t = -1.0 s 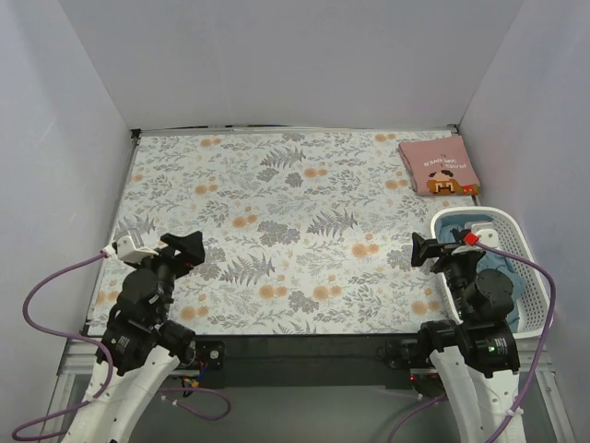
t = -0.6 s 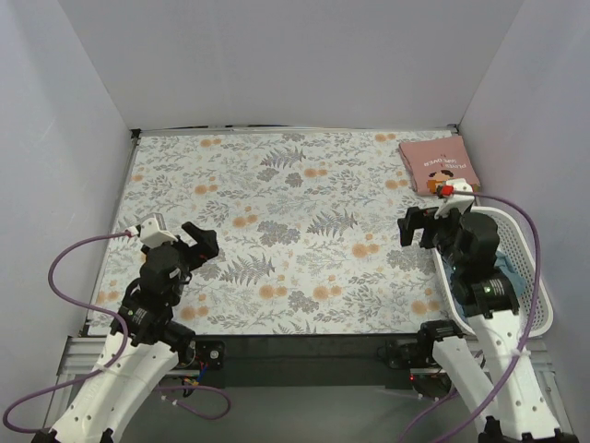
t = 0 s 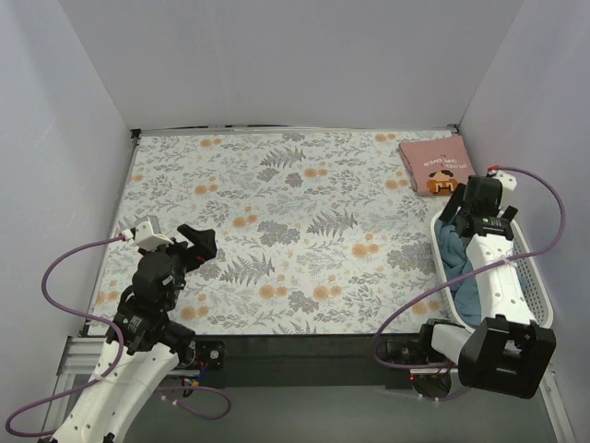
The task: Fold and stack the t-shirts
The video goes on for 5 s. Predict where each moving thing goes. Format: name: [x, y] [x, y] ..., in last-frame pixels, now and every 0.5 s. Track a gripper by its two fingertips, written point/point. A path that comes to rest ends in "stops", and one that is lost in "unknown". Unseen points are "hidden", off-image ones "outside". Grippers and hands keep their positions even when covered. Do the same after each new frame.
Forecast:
blue t-shirt: [473, 269] [471, 264] [456, 244] [362, 147] [254, 203] [254, 203] [255, 203] [261, 203] [285, 206] stops
robot's left gripper: [186, 241]/[213, 229] [187, 241]/[213, 229] [187, 241]/[214, 229] [187, 241]/[213, 229] [189, 241]/[215, 229] [207, 252]/[228, 241] [205, 234]/[223, 223] [207, 239]/[224, 226] [275, 284]/[292, 273] [218, 241]/[235, 226] [206, 255]/[225, 242]
robot's right gripper: [453, 217]/[484, 232] [453, 254]/[468, 267] [473, 199]/[473, 199] [326, 108]/[331, 106] [334, 244]/[351, 234] [315, 247]/[329, 238] [297, 223]/[309, 215] [330, 216]/[334, 215] [340, 205]/[354, 201] [311, 254]/[322, 248] [365, 235]/[378, 234]

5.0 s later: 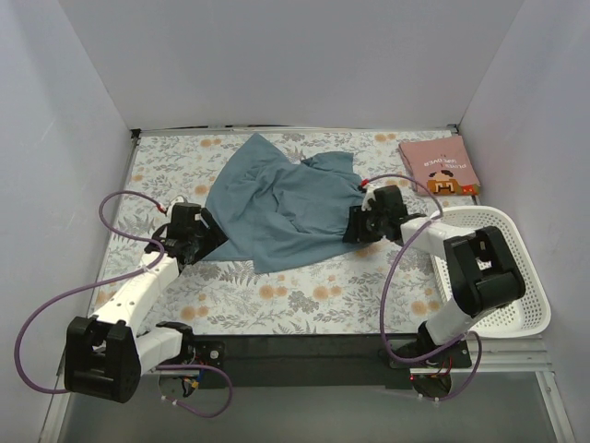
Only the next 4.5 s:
blue t-shirt: [282, 207] [291, 209] [293, 207] [293, 205] [293, 205] [293, 204] [293, 203] [295, 198] [300, 169] [290, 138]
robot's left gripper: [206, 251]/[225, 237] [200, 264]/[219, 251] [191, 265]/[207, 252] [193, 266]/[206, 256] [192, 258]/[205, 246] [194, 261]/[202, 253] [193, 256]/[195, 255] [189, 252]/[192, 251] [159, 127]/[161, 125] [36, 110]/[39, 106]
robot's right gripper: [344, 239]/[355, 237] [336, 245]/[348, 240] [308, 283]/[319, 271] [302, 286]/[312, 272] [298, 284]/[307, 269] [296, 283]/[304, 268] [290, 288]/[297, 274] [307, 268]/[307, 268] [376, 107]/[376, 107] [511, 106]/[511, 106]

